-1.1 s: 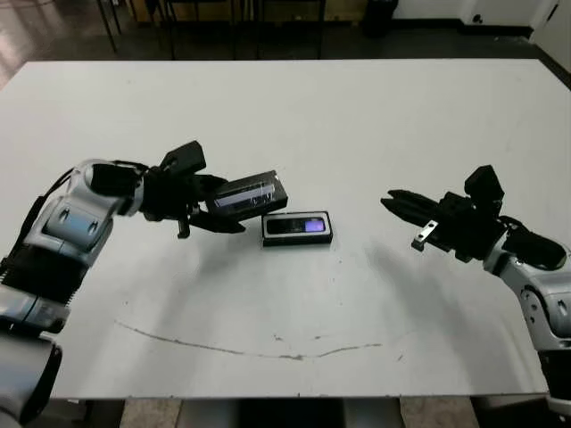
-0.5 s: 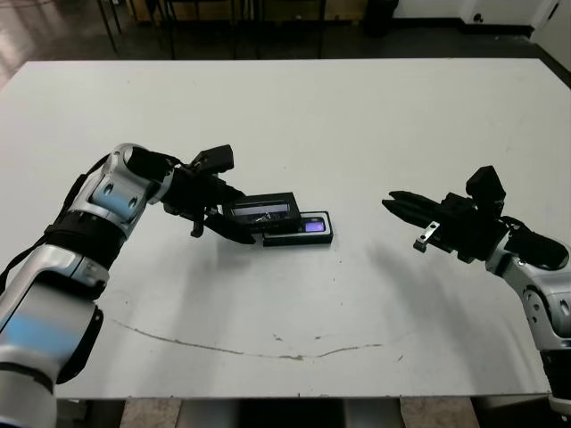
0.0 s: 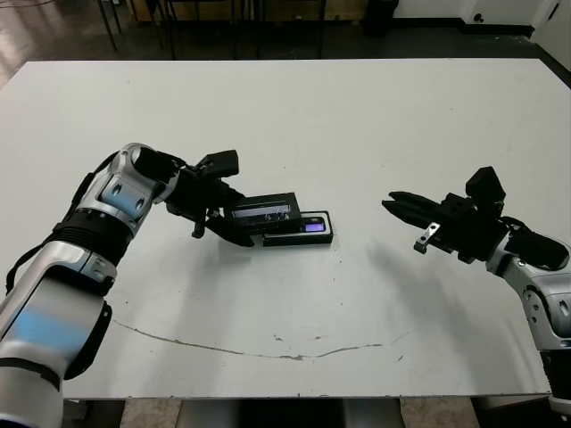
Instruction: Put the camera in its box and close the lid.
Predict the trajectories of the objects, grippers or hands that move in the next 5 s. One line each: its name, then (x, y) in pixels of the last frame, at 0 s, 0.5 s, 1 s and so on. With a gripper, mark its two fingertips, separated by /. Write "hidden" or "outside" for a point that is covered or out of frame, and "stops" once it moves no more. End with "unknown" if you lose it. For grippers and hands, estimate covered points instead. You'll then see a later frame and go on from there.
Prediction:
black box lid: (262, 214) (269, 219) (277, 218) (286, 220) (295, 221) (302, 222) (303, 224) (301, 225) stops
left gripper: (254, 246)/(247, 200) (259, 252)/(253, 205) (267, 253)/(261, 206) (275, 254)/(270, 208) (283, 255)/(278, 208) (288, 254)/(284, 208) (290, 254)/(285, 207) (289, 254)/(283, 202) (288, 253)/(280, 197) (224, 269)/(229, 204) (221, 206)/(192, 157)
right gripper: (381, 202)/(388, 193) (382, 204)/(389, 195) (384, 206)/(391, 197) (383, 205)/(390, 196) (383, 205)/(390, 196) (385, 207)/(391, 198) (383, 209)/(390, 200) (380, 210)/(387, 201) (377, 211)/(384, 202) (371, 210)/(378, 201) (368, 202)/(375, 194)

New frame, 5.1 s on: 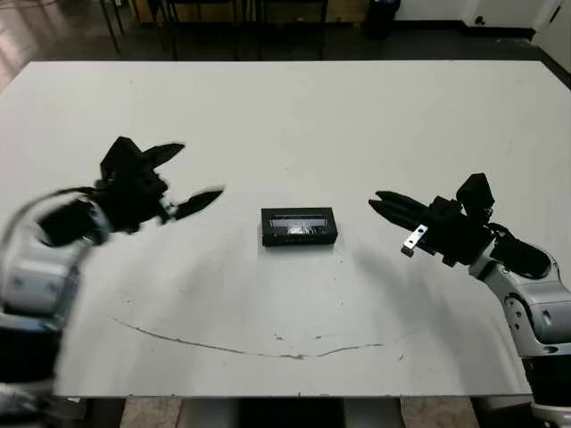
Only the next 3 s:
left gripper: (224, 189)/(186, 144) (286, 180)/(267, 168) (308, 202)/(295, 197) (315, 220)/(303, 215) (282, 202)/(269, 199) (204, 158)/(189, 157) (141, 122)/(124, 123)
right gripper: (368, 201)/(375, 193) (374, 190)/(382, 183) (375, 188)/(384, 181) (375, 189)/(384, 182) (376, 184)/(385, 177) (381, 170)/(392, 163) (385, 158)/(397, 152)

